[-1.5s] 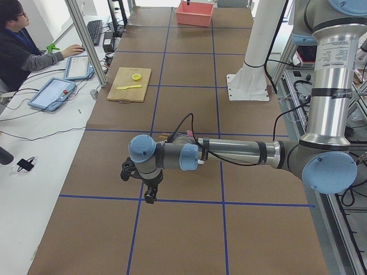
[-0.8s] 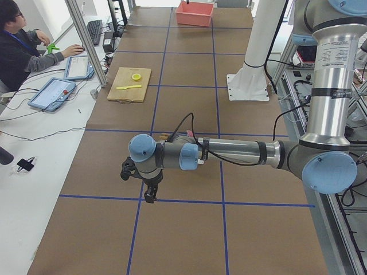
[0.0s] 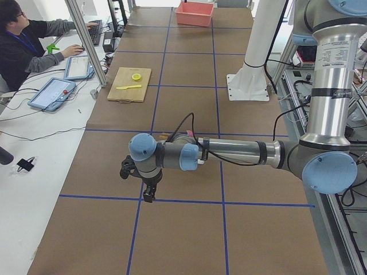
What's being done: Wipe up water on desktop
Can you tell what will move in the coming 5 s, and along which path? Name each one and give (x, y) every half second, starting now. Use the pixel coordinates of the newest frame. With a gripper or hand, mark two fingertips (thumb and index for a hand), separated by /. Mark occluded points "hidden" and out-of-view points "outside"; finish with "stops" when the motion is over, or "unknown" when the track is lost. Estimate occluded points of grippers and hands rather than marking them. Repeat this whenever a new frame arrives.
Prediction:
pink and grey cloth: (179, 144) (179, 144) (179, 144) (179, 144) (179, 144) (179, 144) (179, 144) (179, 144) (179, 144) (177, 141) (173, 137)
hand on the left: (91, 27)/(97, 24) (91, 27)/(98, 24) (91, 27)/(98, 25) (91, 28)/(98, 25) (91, 28)/(98, 25) (90, 28)/(97, 25) (90, 28)/(97, 25) (91, 28)/(98, 26) (91, 28)/(98, 26) (72, 27)/(77, 24) (40, 24)/(43, 21)
hand on the right: (78, 47)/(84, 48) (78, 47)/(84, 48) (78, 47)/(84, 48) (77, 47)/(84, 48) (77, 47)/(84, 48) (77, 47)/(84, 48) (77, 47)/(84, 48) (77, 47)/(84, 48) (77, 47)/(84, 48) (73, 48)/(79, 49) (65, 49)/(70, 51)
robot's left gripper: (153, 198)/(159, 178) (144, 191)/(153, 172) (127, 173)/(139, 156) (127, 165)/(138, 149) (149, 157)/(156, 141) (160, 147)/(165, 133) (166, 142)/(169, 132) (170, 141)/(172, 135) (170, 142)/(172, 136) (171, 142)/(173, 137) (171, 138)/(172, 137)

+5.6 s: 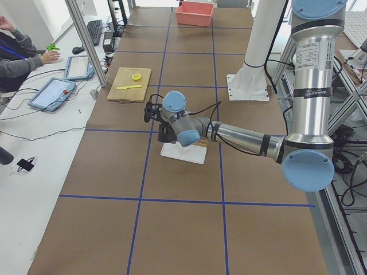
pink and grey cloth: (168, 132) (164, 113) (159, 95) (155, 76) (153, 74) (153, 74) (155, 71) (159, 67) (164, 65) (169, 63) (173, 62)
robot's left gripper: (163, 126)/(163, 126) (149, 101)/(149, 101) (148, 78)/(147, 77) (151, 72)/(150, 71) (150, 72)/(149, 72) (148, 72)/(148, 72) (150, 68)/(149, 67) (156, 64)/(155, 64) (167, 63)/(167, 63) (172, 60)/(172, 60) (174, 59)/(173, 59)
robot's right gripper: (179, 4)/outside (173, 13)/(168, 9) (169, 22)/(163, 19) (171, 32)/(164, 28) (174, 39)/(166, 34) (176, 43)/(167, 39) (179, 53)/(170, 47) (185, 61)/(175, 54) (185, 62)/(176, 55) (183, 61)/(176, 56) (181, 61)/(176, 58)

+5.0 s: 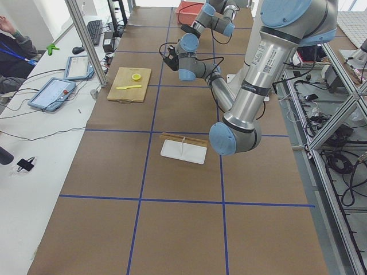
pink and grey cloth: (174, 62) (175, 63) (176, 65) (170, 59) (164, 51) (159, 42) (164, 40) (170, 37) (175, 33) (179, 34) (182, 47)
robot's left gripper: (174, 59)/(174, 59) (175, 58)/(174, 57) (176, 61)/(173, 56) (179, 72)/(171, 59) (169, 90)/(165, 75) (158, 119)/(160, 104) (147, 154)/(155, 138) (154, 195)/(161, 176) (161, 205)/(167, 185) (163, 207)/(168, 186) (164, 208)/(169, 187)
robot's right gripper: (181, 61)/(176, 58) (179, 60)/(178, 59) (175, 57)/(175, 57) (166, 49)/(166, 49) (157, 39)/(157, 38) (155, 31)/(155, 30) (161, 28)/(161, 28) (171, 24)/(170, 23) (180, 18)/(180, 18) (177, 20)/(177, 20) (176, 45)/(176, 45)

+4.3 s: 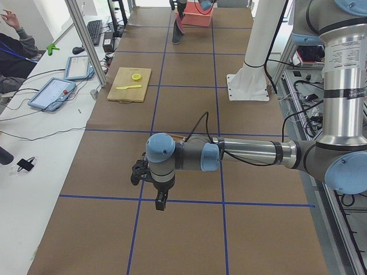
pink and grey cloth: (178, 30) (181, 43) (184, 57) (187, 58) (188, 43) (185, 25) (189, 17) (196, 15) (204, 13) (204, 14) (202, 16)
robot's right gripper: (179, 17)/(179, 17) (175, 36)/(175, 36) (183, 59)/(183, 59) (191, 52)/(191, 52) (192, 31)/(191, 30) (187, 12)/(187, 11) outside outside outside outside (183, 2)/outside

